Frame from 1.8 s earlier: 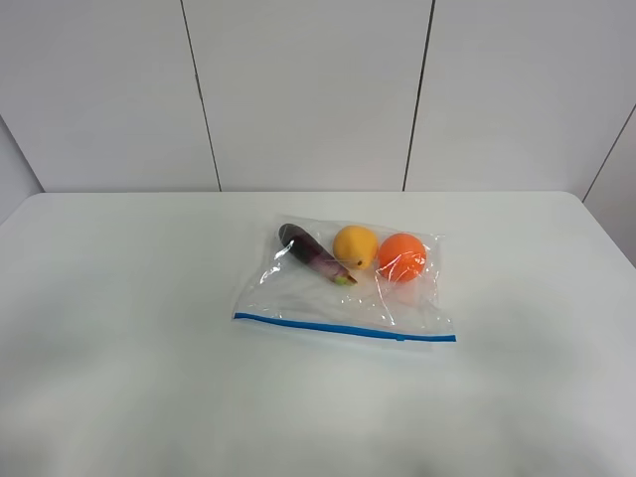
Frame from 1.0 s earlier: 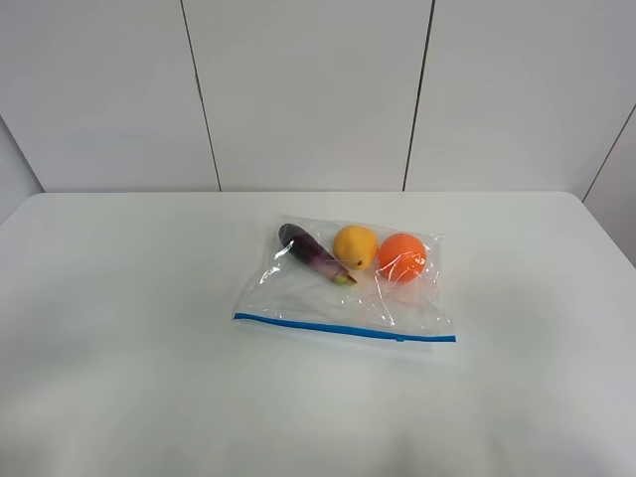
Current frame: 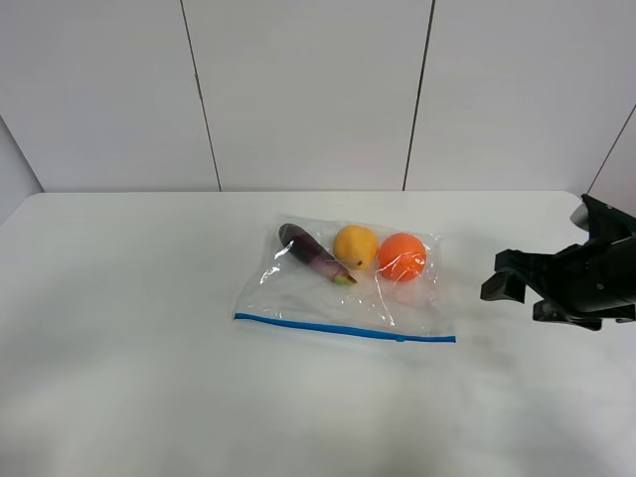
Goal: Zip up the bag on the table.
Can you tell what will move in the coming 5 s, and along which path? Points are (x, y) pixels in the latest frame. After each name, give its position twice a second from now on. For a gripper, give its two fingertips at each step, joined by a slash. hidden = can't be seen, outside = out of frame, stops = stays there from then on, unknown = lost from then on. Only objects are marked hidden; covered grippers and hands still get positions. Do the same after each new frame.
clear zip bag of produce with blue zipper: (347, 281) (347, 281) (346, 281) (344, 279) (342, 277) (339, 269) (338, 258) stops
left gripper: outside outside outside outside outside outside outside outside outside (54, 182)/(52, 187) (157, 217)/(152, 225)
right gripper: (483, 294)/(535, 313) (446, 308)/(488, 331) (418, 318)/(449, 343) (415, 320)/(434, 336) (413, 321)/(418, 329) (404, 306)/(407, 314) (403, 280)/(406, 288) stops

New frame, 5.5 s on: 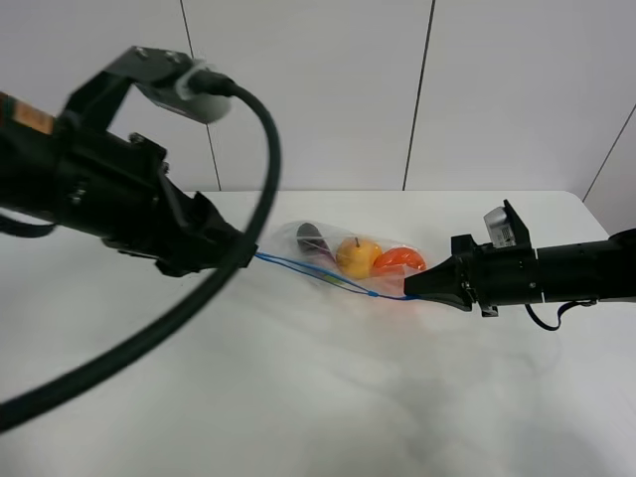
left gripper: (255, 250)/(248, 260) (330, 275)/(320, 287) (378, 296)/(366, 311) (395, 302)/(379, 323) (400, 306)/(381, 333) (401, 323)/(382, 353) (397, 323)/(378, 356) (389, 324)/(368, 357) (384, 317)/(358, 352) (382, 312)/(356, 354) (382, 310)/(355, 352)

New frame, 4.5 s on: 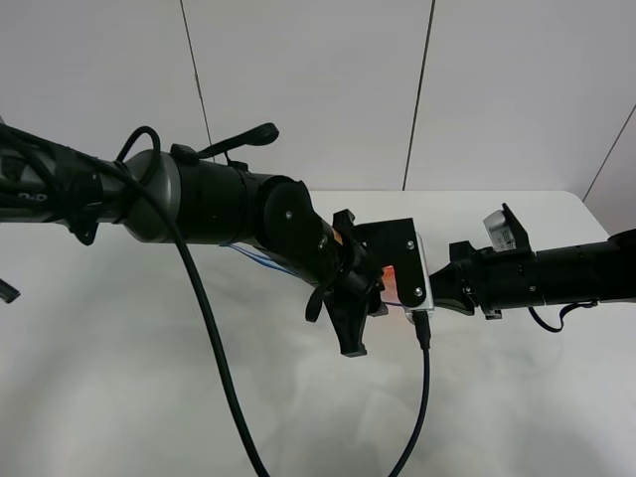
left gripper: (382, 312)/(356, 354) (382, 310)/(355, 352) (382, 310)/(353, 351) (379, 308)/(349, 354) (379, 306)/(346, 355) (362, 298)/(330, 344) (340, 287)/(310, 329) (312, 274)/(284, 312) (264, 254)/(240, 288) (235, 243)/(214, 275) (231, 242)/(211, 272)

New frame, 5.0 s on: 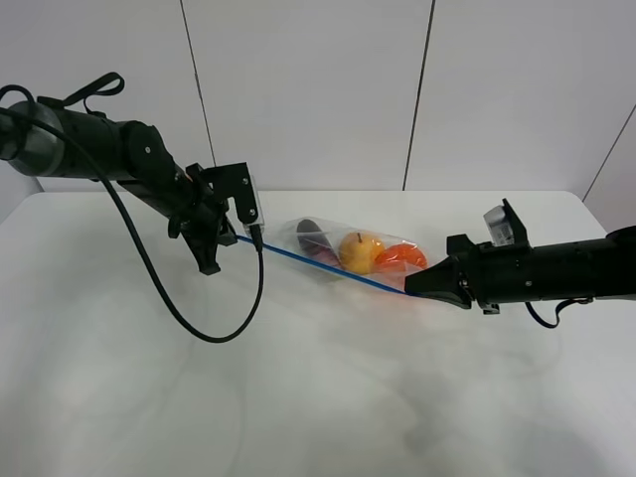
left gripper: (231, 242)/(211, 272) (220, 236)/(214, 259) (202, 227)/(186, 246) (163, 228)/(143, 253) (145, 237)/(125, 270) (134, 261)/(105, 281) (121, 280)/(75, 278) (105, 259)/(49, 257) (94, 241)/(35, 240) outside outside

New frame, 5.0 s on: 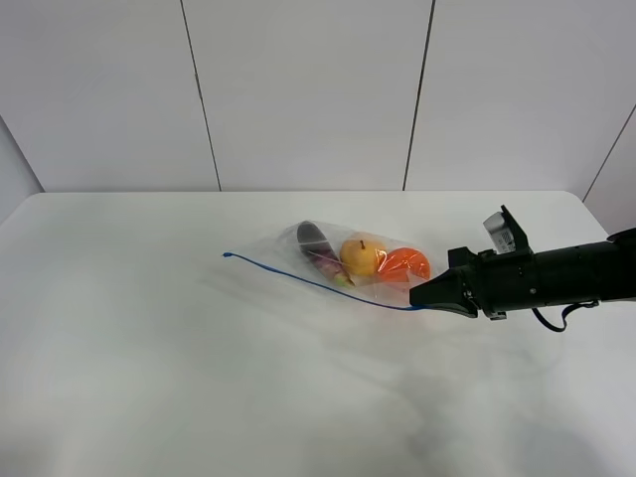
clear zip bag of produce with blue zipper: (340, 264) (339, 265) (339, 265) (339, 266) (341, 269) (343, 272) (345, 290) (347, 302) stops
right gripper: (409, 294)/(411, 302) (409, 294)/(411, 302) (409, 294)/(411, 302) (409, 295)/(411, 303) (407, 293)/(419, 306) (399, 285)/(432, 308) (425, 278)/(468, 291) (473, 278)/(531, 282) (524, 288)/(594, 285) (540, 277)/(617, 274) (590, 202)/(631, 202)

